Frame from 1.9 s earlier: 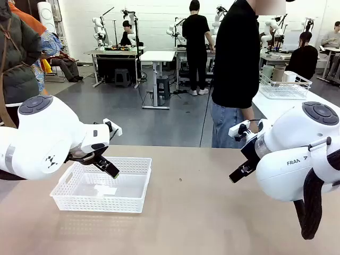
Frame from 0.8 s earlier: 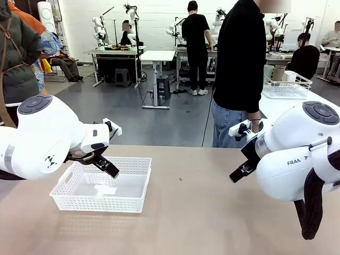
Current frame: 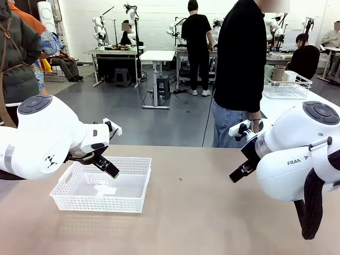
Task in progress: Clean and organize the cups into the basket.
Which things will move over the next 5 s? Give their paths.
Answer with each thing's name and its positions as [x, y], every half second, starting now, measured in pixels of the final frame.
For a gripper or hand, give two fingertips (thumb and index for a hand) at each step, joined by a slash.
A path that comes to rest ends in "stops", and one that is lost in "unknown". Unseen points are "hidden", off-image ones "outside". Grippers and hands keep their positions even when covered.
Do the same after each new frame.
brown cup: [278, 76] [278, 76] hidden hidden [285, 63] [284, 58] [286, 56] [284, 59] [278, 62] [275, 57] [277, 69]
blue cloth: hidden hidden hidden hidden [320, 91] [299, 72] [292, 69] [291, 76] [289, 79] [286, 79] [282, 87]
hand on the left: outside outside outside outside [286, 57]/[287, 54] [281, 56]/[285, 53] [281, 54]/[286, 53] [281, 55]/[286, 55] [277, 56]/[282, 57] outside outside
hand on the right: [261, 135]/[258, 143] [268, 119]/[269, 126] outside outside [317, 69]/[320, 76] [297, 53]/[303, 55] [292, 50]/[299, 52] [294, 54]/[299, 58] [292, 53]/[297, 57] [298, 54]/[302, 58] [292, 64]/[294, 68]
robot's left gripper: [115, 176]/[99, 164] [101, 176]/[85, 162] [66, 177]/[52, 160] [68, 174]/[54, 161] [31, 127]/[33, 140] [13, 117]/[13, 138] outside outside stops
robot's right gripper: [250, 167]/[232, 179] [258, 157]/[241, 172] [297, 163]/[279, 186] [293, 163]/[275, 180] [317, 156]/[311, 151] outside outside outside outside stops

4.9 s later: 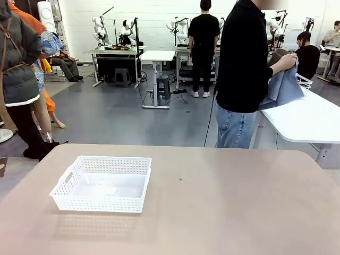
brown cup: [278, 59] [273, 105] [268, 151] [265, 178] stops
blue cloth: [283, 86] [281, 89] [279, 93] [278, 94] [276, 90] [266, 85] [260, 83] [262, 85] [269, 85] [273, 88] [278, 86]
hand on the left: outside outside outside [287, 73]/[291, 77] [284, 69]/[289, 73] [272, 66]/[276, 68] [265, 64]/[269, 65] [268, 63]/[272, 65] [278, 62]/[283, 64] [283, 65]/[288, 69] [276, 64]/[281, 66]
hand on the right: [295, 55]/[296, 59] [280, 100]/[285, 101] [264, 145]/[273, 142] [250, 162]/[263, 164] [279, 119]/[287, 127] [278, 84]/[279, 92] [265, 69]/[263, 77] [270, 70]/[265, 78] [283, 69]/[278, 77] [283, 69]/[281, 76] [283, 65]/[283, 73]
robot's left gripper: outside outside outside outside outside outside [40, 161]/[20, 159] [65, 165]/[44, 160] [72, 176]/[50, 171] [74, 183]/[52, 177] [73, 180]/[51, 174]
robot's right gripper: outside outside outside outside outside outside [323, 172]/[332, 186] [323, 178]/[333, 192] stops

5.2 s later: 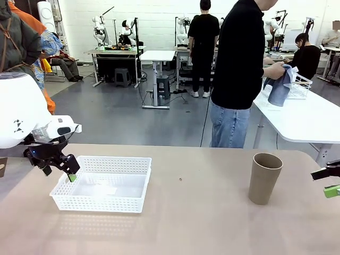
mint green cup: [267, 73] [271, 68] [279, 60] [280, 60] [282, 61] [281, 62] [278, 62] stops
blue cloth: [280, 85] [280, 85] [287, 77] [286, 73] [285, 69] [283, 69] [281, 68] [278, 67] [278, 66] [279, 66] [280, 66]
hand on the left: [272, 63]/[277, 64] [269, 64]/[273, 64] [275, 57]/[279, 56] outside outside outside outside outside outside outside outside
hand on the right: [283, 63]/[284, 72] [283, 65]/[285, 72] [287, 60]/[294, 65] [286, 58]/[293, 63] [285, 55]/[291, 62] [283, 54]/[288, 59] [279, 52]/[285, 57] [277, 52]/[284, 56] [276, 52]/[285, 57] [277, 51]/[287, 56] [278, 51]/[289, 57]
robot's left gripper: [72, 180]/[50, 175] [74, 180]/[51, 175] [74, 180]/[51, 175] [74, 180]/[51, 175] [73, 181]/[51, 176] [74, 185]/[53, 179] [75, 191]/[55, 184] [75, 194]/[54, 187] [69, 201]/[57, 198] [64, 205]/[57, 203] [61, 204]/[59, 203]
robot's right gripper: [313, 178]/[324, 193] [297, 176]/[307, 190] [283, 176]/[291, 189] [283, 175]/[291, 187] [283, 174]/[291, 187] [277, 170]/[285, 186] [266, 174]/[273, 189] [255, 177]/[263, 192] [249, 181]/[256, 192] [250, 180]/[258, 192] [251, 185]/[252, 187]

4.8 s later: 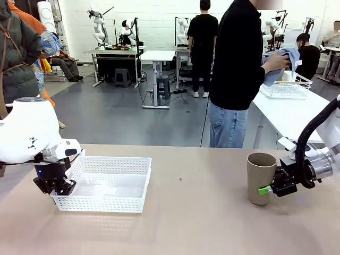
white plastic basket: [104, 185] [106, 187] [119, 188] [139, 189] [160, 189] [166, 190] [172, 191] stops
brown cup: [261, 178] [265, 176] [278, 165] [296, 148] [314, 130] [313, 130] [313, 130] [278, 138] [243, 146] [208, 154] [205, 157]
blue cloth: [280, 65] [281, 66] [281, 67] [281, 67] [280, 68] [280, 71] [279, 74] hidden hidden hidden hidden
hand on the right: [277, 51]/[288, 56] [278, 52]/[290, 57] [278, 53]/[290, 58] [278, 53]/[289, 58] [278, 54]/[288, 57] [277, 56]/[287, 59] [276, 58]/[286, 61] outside outside outside outside
robot's left gripper: [63, 204]/[58, 203] [61, 203]/[59, 203] [70, 202]/[68, 202] [91, 206]/[89, 206] [114, 205]/[112, 204] [127, 207]/[125, 207] stops
robot's right gripper: [251, 183]/[255, 189] [253, 181]/[257, 189] [270, 163]/[277, 174] [306, 122]/[315, 131] [297, 134]/[305, 144] [297, 133]/[306, 142] [295, 133]/[303, 144] [258, 117]/[260, 134] [227, 153]/[227, 170] [213, 155]/[214, 170] [213, 157]/[214, 172]

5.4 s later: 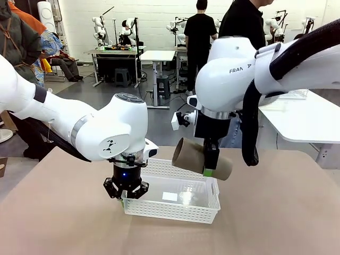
brown cup: [201, 159] [191, 167] [188, 179] [185, 183] [186, 183] [187, 185] [187, 196] stops
mint green cup: hidden hidden hidden hidden hidden hidden hidden hidden [277, 61] [273, 95] [268, 128]
blue cloth: hidden hidden hidden hidden hidden hidden hidden hidden [280, 75] [283, 82] [285, 88]
hand on the right: outside outside outside outside outside outside outside outside [293, 52]/[290, 61] [279, 87]/[283, 95] [264, 122]/[276, 130]
robot's right gripper: [205, 161]/[205, 176] [194, 171]/[195, 184] [190, 183]/[192, 196] [187, 187]/[189, 200] [187, 187]/[187, 199] [191, 186]/[189, 198] [192, 185]/[190, 199] [197, 168]/[198, 183] [250, 148]/[259, 168] [283, 171]/[295, 188] [288, 171]/[300, 187]

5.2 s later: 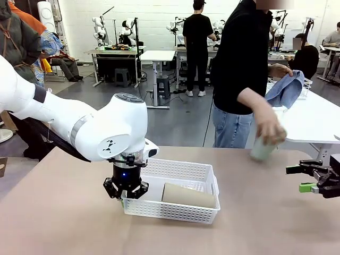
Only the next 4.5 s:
mint green cup: [267, 142] [251, 177] [250, 176] [250, 176] [250, 176] [250, 176] [250, 176] [249, 178] [248, 180] [248, 181]
blue cloth: [286, 90] [287, 92] [286, 90] [274, 82] [265, 80] [263, 80] [266, 81] [271, 81] [277, 80] [283, 81]
hand on the left: [287, 73]/[292, 76] [291, 72]/[295, 76] [287, 71]/[292, 74] [274, 66]/[279, 68] [265, 63]/[270, 64] [265, 62]/[269, 64] [268, 63]/[273, 64] [271, 63]/[277, 64] [274, 62]/[279, 63] [277, 61]/[283, 62]
hand on the right: [259, 136]/[273, 143] [244, 170]/[258, 167] [294, 120]/[302, 131] [279, 87]/[281, 95] [268, 67]/[267, 75] [267, 66]/[266, 74] [271, 66]/[271, 73] [277, 66]/[276, 73] [282, 65]/[282, 72] [287, 61]/[287, 69]
robot's right gripper: [287, 172]/[299, 188] [287, 172]/[299, 188] [287, 172]/[299, 188] [287, 174]/[296, 190] [271, 174]/[277, 191] [263, 176]/[268, 192] [253, 179]/[259, 195] [242, 180]/[250, 196] [234, 187]/[238, 195] [235, 184]/[242, 198]

